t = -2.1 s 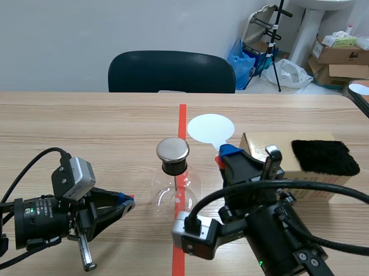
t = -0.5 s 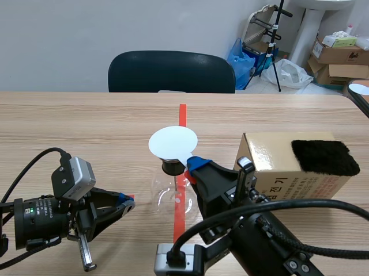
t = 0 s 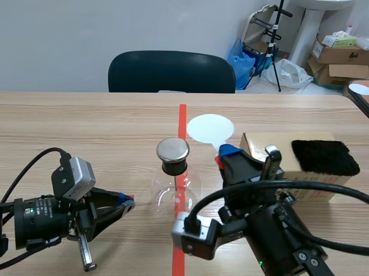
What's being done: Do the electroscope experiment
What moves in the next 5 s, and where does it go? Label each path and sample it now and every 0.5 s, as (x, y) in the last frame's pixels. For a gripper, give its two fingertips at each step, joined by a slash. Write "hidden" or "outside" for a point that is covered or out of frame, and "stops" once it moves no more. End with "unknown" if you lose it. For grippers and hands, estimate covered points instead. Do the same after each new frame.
white paddle with red-taped handle: (212, 136) (239, 133) (266, 129) (271, 129) stops
robot's right gripper: (224, 156)/(224, 156) (272, 149)/(272, 148) (276, 149)/(276, 148) stops

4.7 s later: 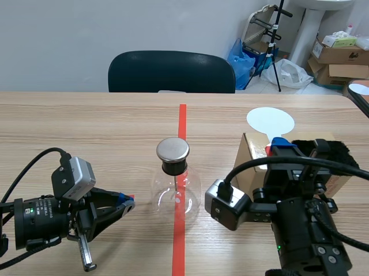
white paddle with red-taped handle: (271, 129) (272, 129) (280, 128) (296, 135) (284, 154) (279, 161) (280, 161) (281, 162) (279, 164) stops
robot's left gripper: (135, 205)/(135, 205) (135, 205)/(135, 205) (135, 204)/(135, 204) (119, 209)/(119, 209) (87, 221)/(87, 221) (70, 184)/(92, 267) (67, 178)/(92, 264) (68, 179)/(92, 265) (68, 182)/(93, 266) stops
robot's right gripper: (276, 149)/(276, 148) (276, 149)/(276, 148) (289, 149)/(290, 149) (307, 152)/(308, 151) (296, 178)/(297, 177) (286, 181)/(287, 180) (290, 184)/(290, 183) (291, 183)/(292, 183) (287, 184)/(287, 183) (281, 195)/(293, 170) (279, 201)/(298, 162)

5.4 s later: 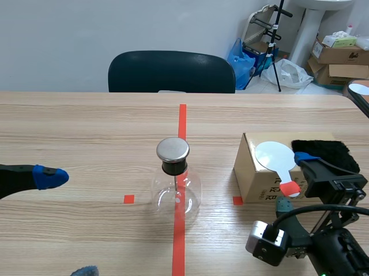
robot's left gripper: (69, 184)/(93, 268) (69, 184)/(93, 268) (69, 184)/(93, 268) (69, 184)/(93, 268) (69, 184)/(93, 268) (69, 184)/(93, 268) (69, 184)/(93, 268) (69, 183)/(93, 266) (66, 173)/(92, 252) (37, 113)/(98, 154) (37, 114)/(98, 155)
robot's right gripper: (280, 201)/(299, 162) (280, 201)/(299, 162) (280, 201)/(299, 162) (280, 201)/(299, 162) (280, 201)/(299, 162) (280, 201)/(299, 162) (280, 201)/(299, 162) (282, 200)/(304, 161) (290, 234)/(324, 194) (340, 218)/outside (324, 136)/outside

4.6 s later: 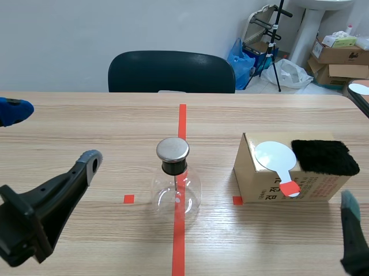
robot's left gripper: (36, 112)/(98, 153) (37, 114)/(98, 156) (38, 119)/(99, 160) (38, 127)/(98, 170) (38, 134)/(98, 177) (39, 135)/(98, 181) (42, 133)/(100, 182) (42, 133)/(100, 182) (42, 133)/(100, 182) (41, 132)/(100, 181) (41, 130)/(100, 179)
robot's right gripper: (348, 196)/outside (318, 122)/outside (297, 114)/(367, 87) (305, 129)/outside (304, 149)/outside (303, 151)/outside (303, 151)/outside (303, 151)/outside (303, 153)/outside (303, 158)/(368, 129) (303, 162)/(368, 133)

